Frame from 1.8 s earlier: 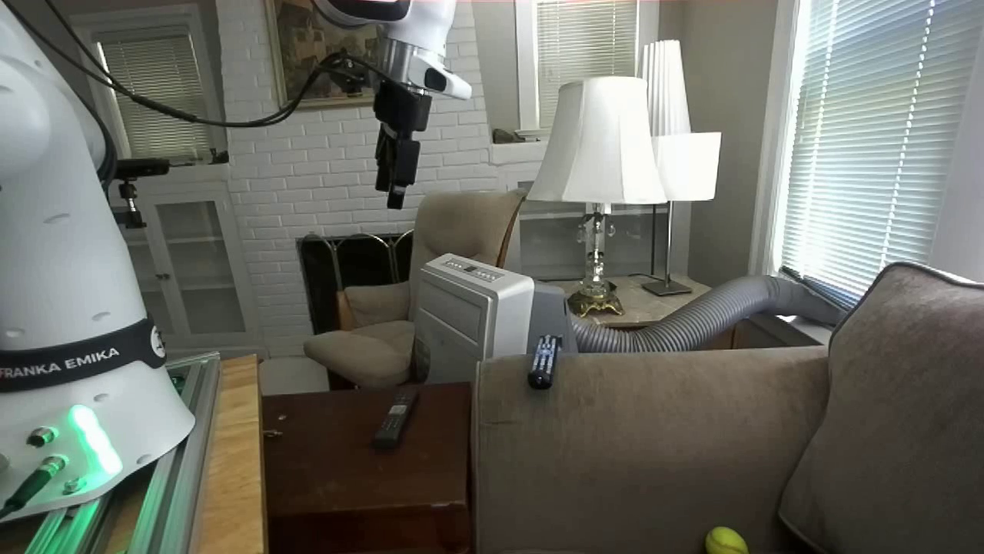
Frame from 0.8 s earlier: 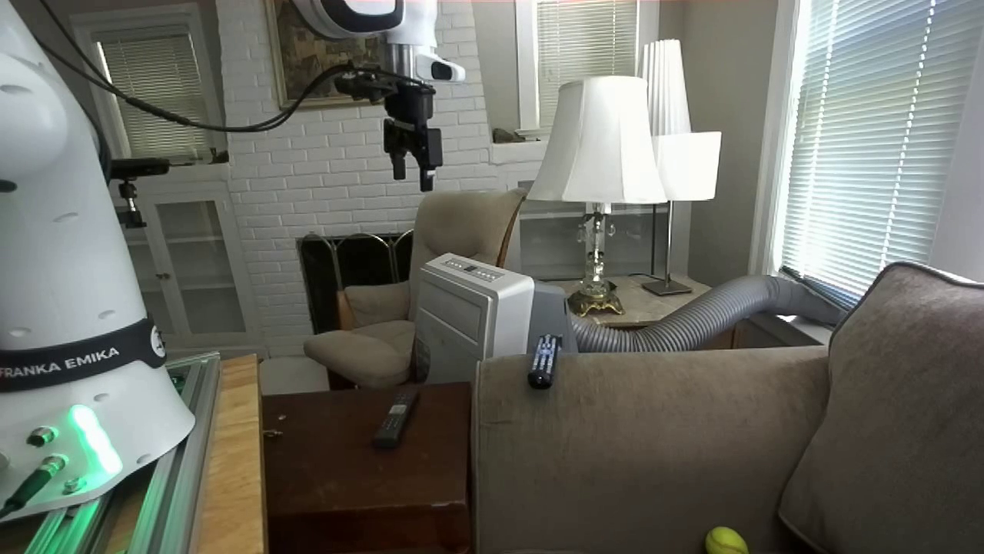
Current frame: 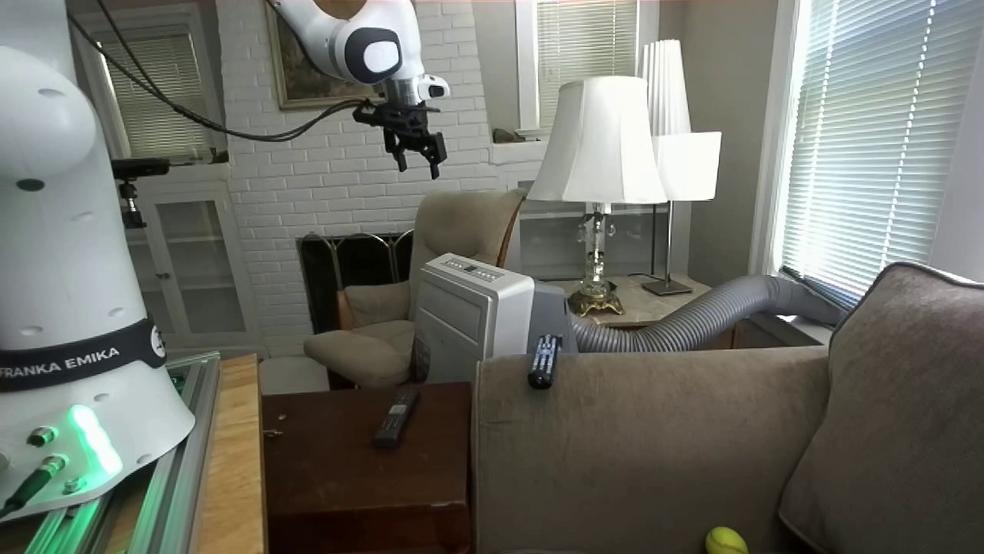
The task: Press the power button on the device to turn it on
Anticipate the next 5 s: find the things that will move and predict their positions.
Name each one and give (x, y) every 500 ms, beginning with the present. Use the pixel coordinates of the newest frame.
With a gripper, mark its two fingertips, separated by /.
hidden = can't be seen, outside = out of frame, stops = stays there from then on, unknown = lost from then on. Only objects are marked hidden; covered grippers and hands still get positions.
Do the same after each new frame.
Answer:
gripper: (435, 178)/(406, 171) (438, 183)/(410, 177) (439, 186)/(411, 180) (441, 189)/(413, 184) (449, 203)/(421, 200) (443, 214)/(418, 212) (441, 226)/(430, 226) (442, 234)/(442, 234) (444, 243)/(444, 243) stops

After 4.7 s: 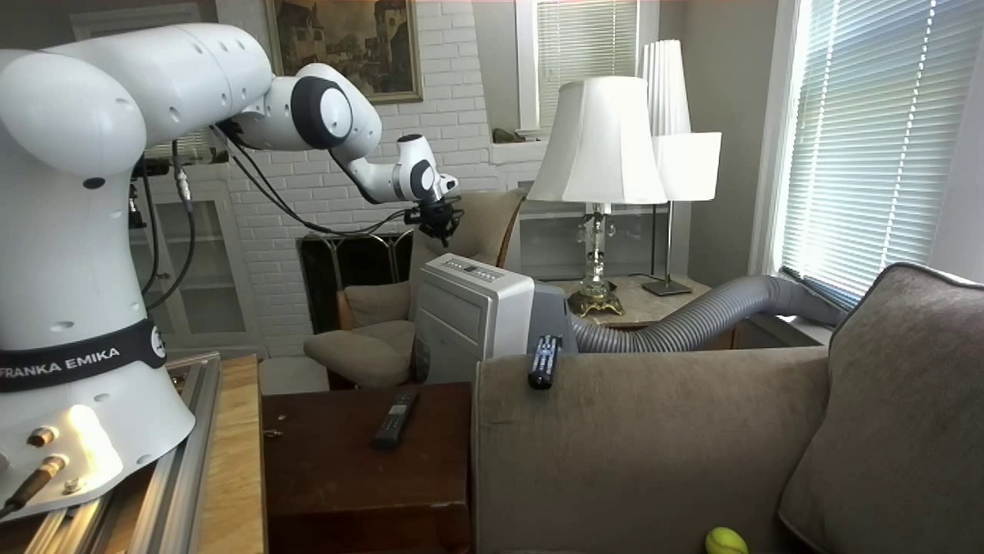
gripper: (447, 245)/(447, 245) (447, 244)/(446, 244) (446, 257)/(446, 257) (445, 260)/(444, 260) (446, 257)/(445, 257) (446, 258)/(446, 258) (447, 259)/(447, 259) (447, 257)/(446, 257) (449, 216)/(448, 217) (463, 177)/(456, 178) (457, 151)/(439, 156)

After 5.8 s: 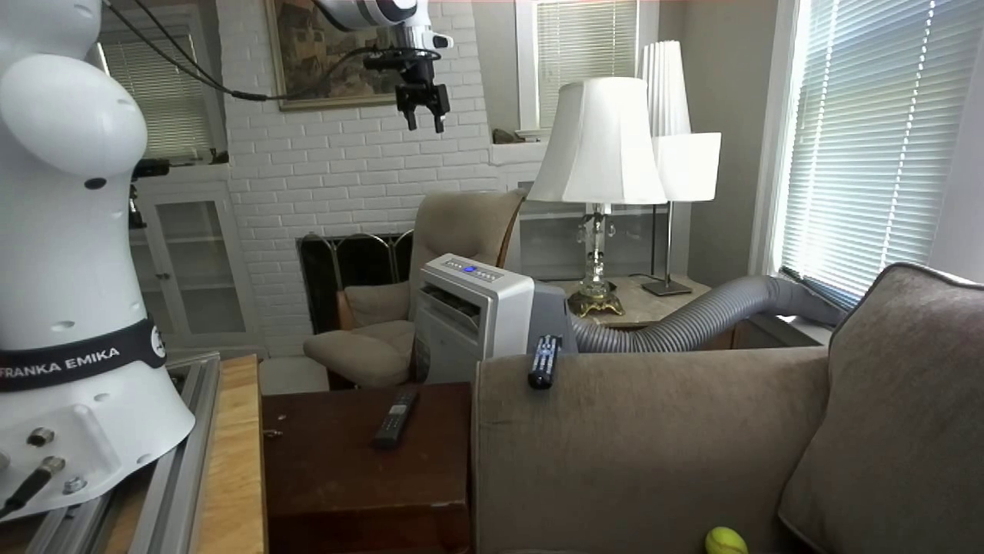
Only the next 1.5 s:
gripper: (440, 131)/(415, 129) (418, 138)/(391, 129) (407, 132)/(376, 136) (379, 125)/(352, 136)

